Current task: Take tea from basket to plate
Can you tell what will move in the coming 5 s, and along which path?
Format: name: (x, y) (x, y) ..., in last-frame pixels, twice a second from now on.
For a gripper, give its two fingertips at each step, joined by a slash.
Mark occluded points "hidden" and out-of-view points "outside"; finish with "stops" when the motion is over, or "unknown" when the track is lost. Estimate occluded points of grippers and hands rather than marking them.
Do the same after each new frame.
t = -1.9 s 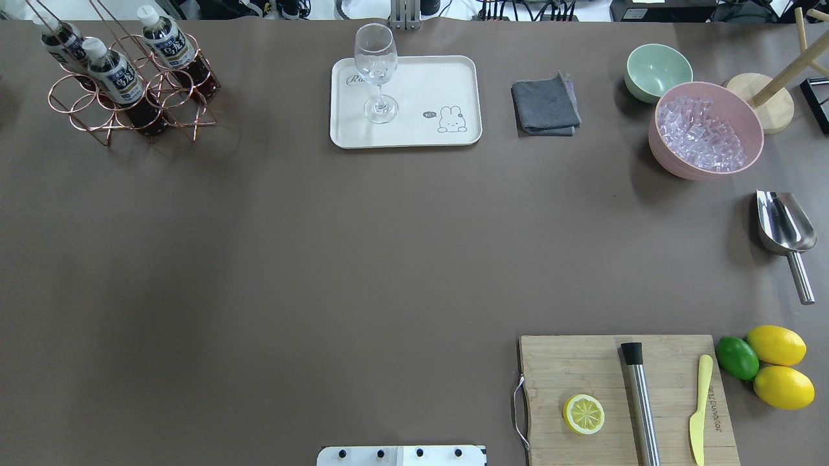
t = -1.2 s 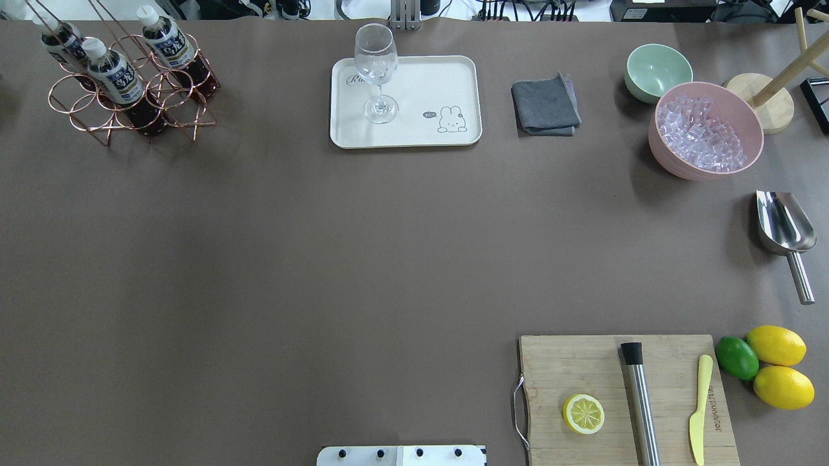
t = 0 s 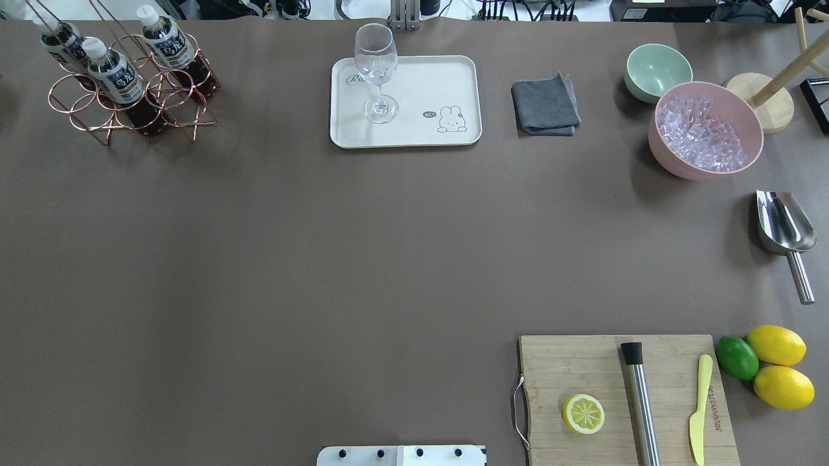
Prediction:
copper wire basket: (127, 85) (127, 85) (126, 85) (116, 81) (86, 67) (103, 95) (133, 106) (183, 162) (225, 192) (275, 213) (309, 230)
tea bottle with white cap: (180, 56) (180, 56) (179, 55) (170, 49) (147, 33) (163, 54) (198, 66) (251, 123) (291, 156) (332, 172) (364, 188)
tea bottle with white cap: (127, 88) (127, 88) (127, 88) (117, 84) (88, 73) (101, 98) (130, 114) (185, 174) (226, 207) (278, 227) (312, 245)
tea bottle with white cap: (74, 56) (74, 56) (73, 56) (62, 52) (30, 42) (43, 70) (74, 66) (129, 123) (173, 155) (219, 183) (251, 204)
robot's left gripper: outside outside/(58, 18) outside/(55, 15) outside outside outside outside/(27, 0) (111, 54)/(108, 68) (162, 101)/(159, 115) (222, 132)/(221, 145) (273, 151)/(273, 164)

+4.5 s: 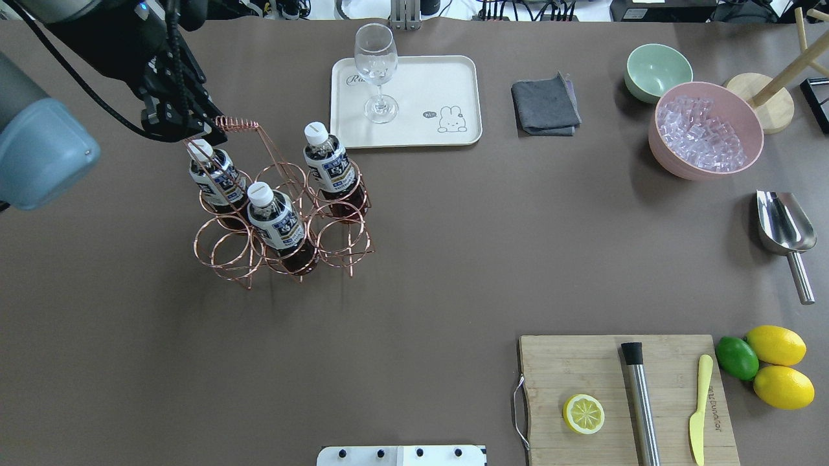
copper wire basket: (280, 215) (312, 231) (357, 245) (365, 247) stops
tea bottle with white cap: (335, 173) (367, 189) (406, 201) (414, 204) (414, 205) (414, 206) (413, 207) (412, 208) (411, 210) (409, 214) (414, 200)
tea bottle with white cap: (282, 229) (315, 247) (360, 262) (368, 264) stops
tea bottle with white cap: (223, 185) (254, 205) (296, 224) (304, 224) stops
robot's left gripper: (228, 135)/(227, 148) (278, 154)/(278, 167) (319, 172)/(321, 185) (335, 177)/(336, 190) (334, 178)/(335, 191) stops
robot's right gripper: outside outside (777, 154)/outside (696, 138)/(758, 160) (653, 139)/(713, 164) (557, 161)/(613, 184) (462, 146)/(514, 180) (400, 138)/(445, 176) (378, 171)/(410, 197) (377, 184)/(406, 207) (385, 187)/(409, 206)

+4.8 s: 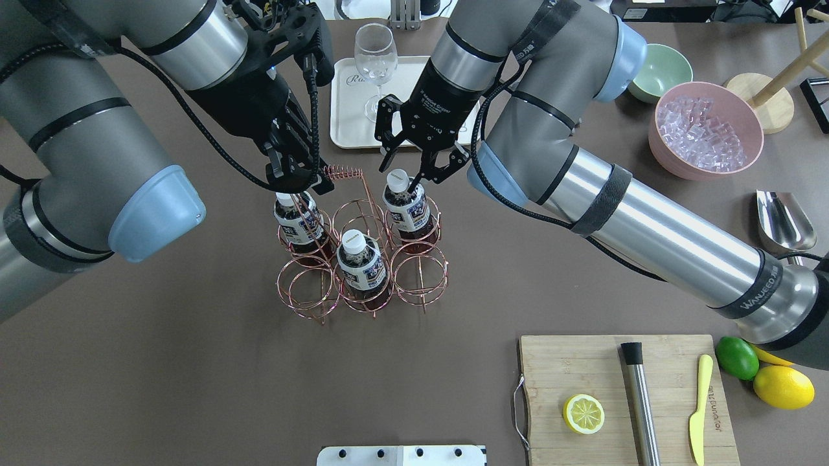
copper wire basket: (361, 251) (363, 251) (365, 250) (372, 232) (359, 206) (280, 179) (200, 165) (130, 140) (96, 111) (99, 96) (101, 99)
tea bottle with white cap: (411, 212) (420, 178) (430, 144) (463, 88) (485, 45) (462, 65) (445, 92) stops
tea bottle with white cap: (364, 271) (366, 269) (368, 267) (373, 249) (359, 224) (282, 198) (200, 183) (125, 156) (89, 126) (89, 109) (90, 111)
tea bottle with white cap: (304, 227) (303, 227) (302, 228) (305, 212) (290, 188) (209, 168) (129, 157) (63, 121) (37, 82) (46, 62) (51, 66)
robot's left gripper: (331, 183)/(331, 196) (331, 182)/(332, 195) (331, 183)/(331, 196) (330, 177)/(331, 191) (298, 126)/(299, 141) (205, 100)/(207, 114) (76, 72)/(79, 86) outside outside (9, 10)/(8, 23) (13, 9)/(12, 22)
robot's right gripper: (382, 186)/(407, 206) (390, 188)/(409, 203) (426, 110)/(445, 128) (474, 17)/(493, 38) (492, 12)/(510, 29) (461, 46)/(479, 55) (444, 73)/(463, 80) (444, 68)/(466, 76) (450, 40)/(502, 61) (574, 109)/(627, 128) (816, 223)/outside

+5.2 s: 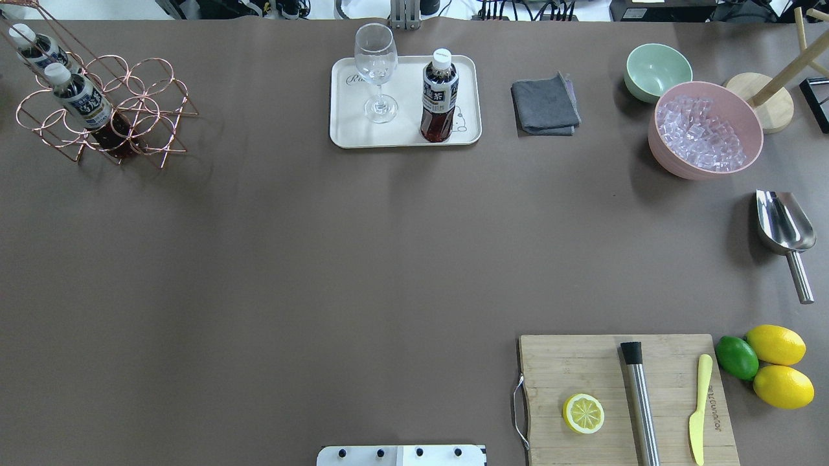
robot's left gripper: (9, 1)/(7, 22) outside outside outside outside outside outside outside outside outside outside

